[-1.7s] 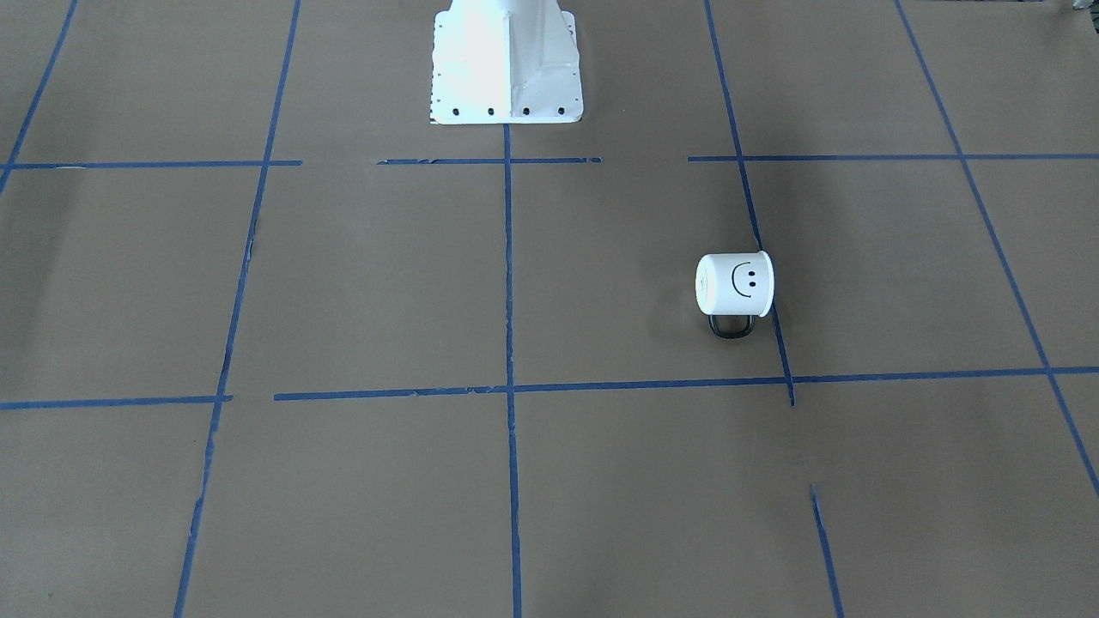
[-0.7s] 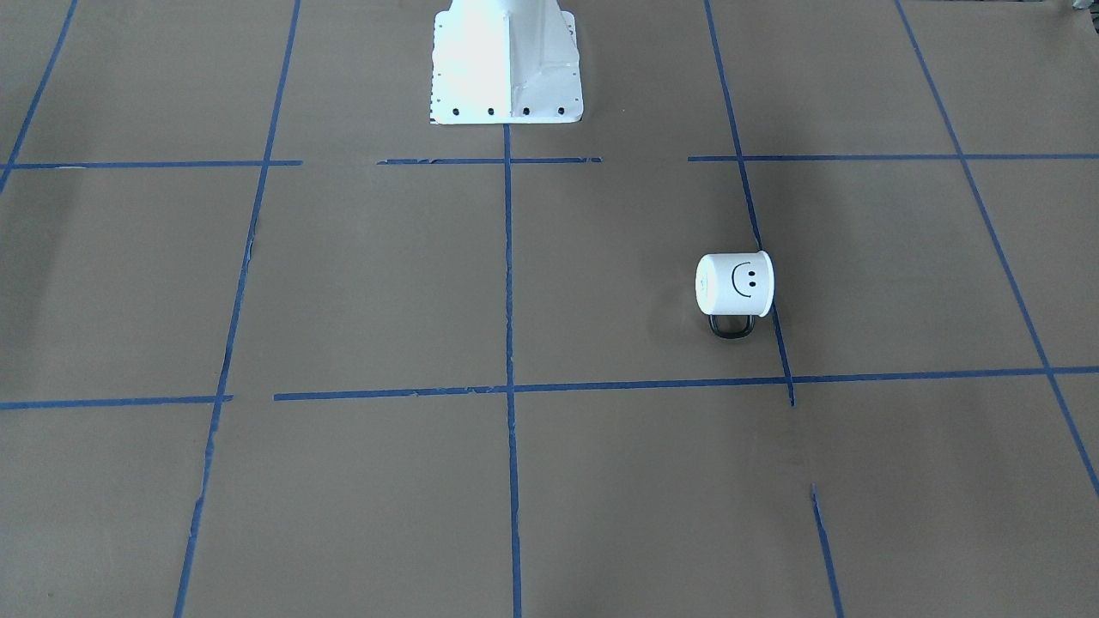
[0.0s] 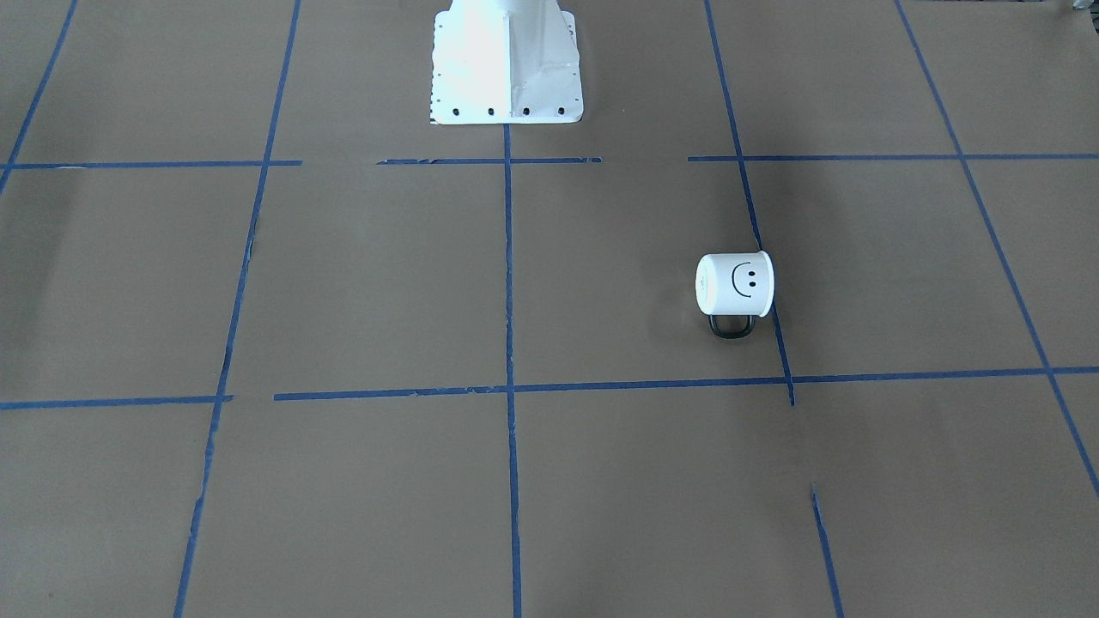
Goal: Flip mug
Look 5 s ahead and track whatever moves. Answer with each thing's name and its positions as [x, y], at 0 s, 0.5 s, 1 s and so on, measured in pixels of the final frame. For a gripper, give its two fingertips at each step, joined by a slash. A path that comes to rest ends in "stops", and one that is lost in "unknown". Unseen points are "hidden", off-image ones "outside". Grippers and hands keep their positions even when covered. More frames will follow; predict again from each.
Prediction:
robot's left gripper: outside [1044, 252]/[992, 245] [922, 251]/[890, 250] [857, 263]/[840, 251] [827, 274]/[814, 255] [804, 274]/[799, 261] [776, 287]/[768, 271] [755, 285]/[744, 266] [745, 284]/[733, 266] [732, 283]/[727, 275] [725, 272]/[724, 269]

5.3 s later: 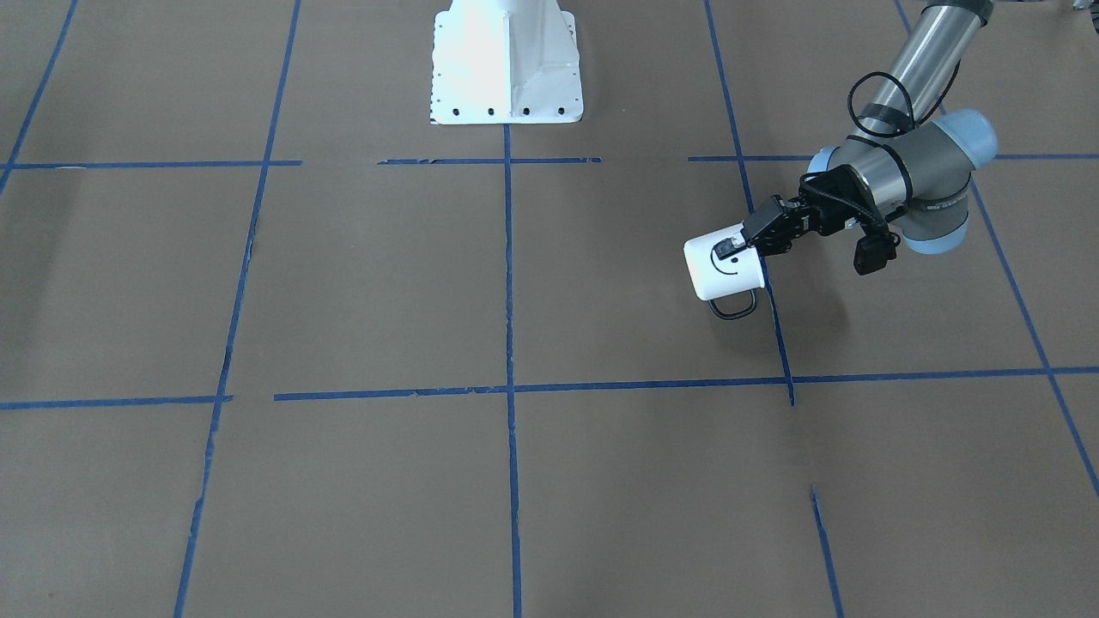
white smiley mug with black handle: [725, 268] [677, 287] [607, 300] [543, 307] [532, 297] [521, 286] [513, 278] stops
robot's left gripper: [716, 258]/[715, 256] [668, 278]/[667, 277] [594, 325]/[592, 325] [511, 319]/[508, 320] [496, 315]/[494, 317] [489, 304]/[486, 306] [487, 297]/[485, 299] [493, 298]/[490, 299] [504, 293]/[484, 304] [515, 259]/[459, 285] [564, 238]/[497, 254]

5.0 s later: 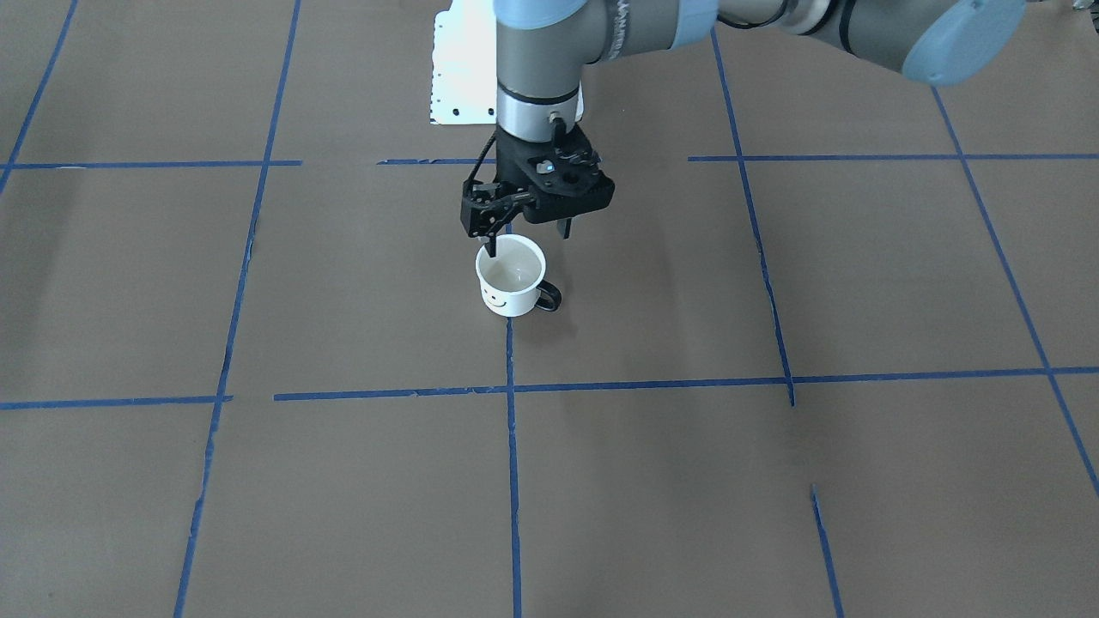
robot's left gripper: [564, 238]/[497, 254] [735, 268]/[657, 271] [1025, 296]/[935, 287] outside outside outside outside outside outside outside outside

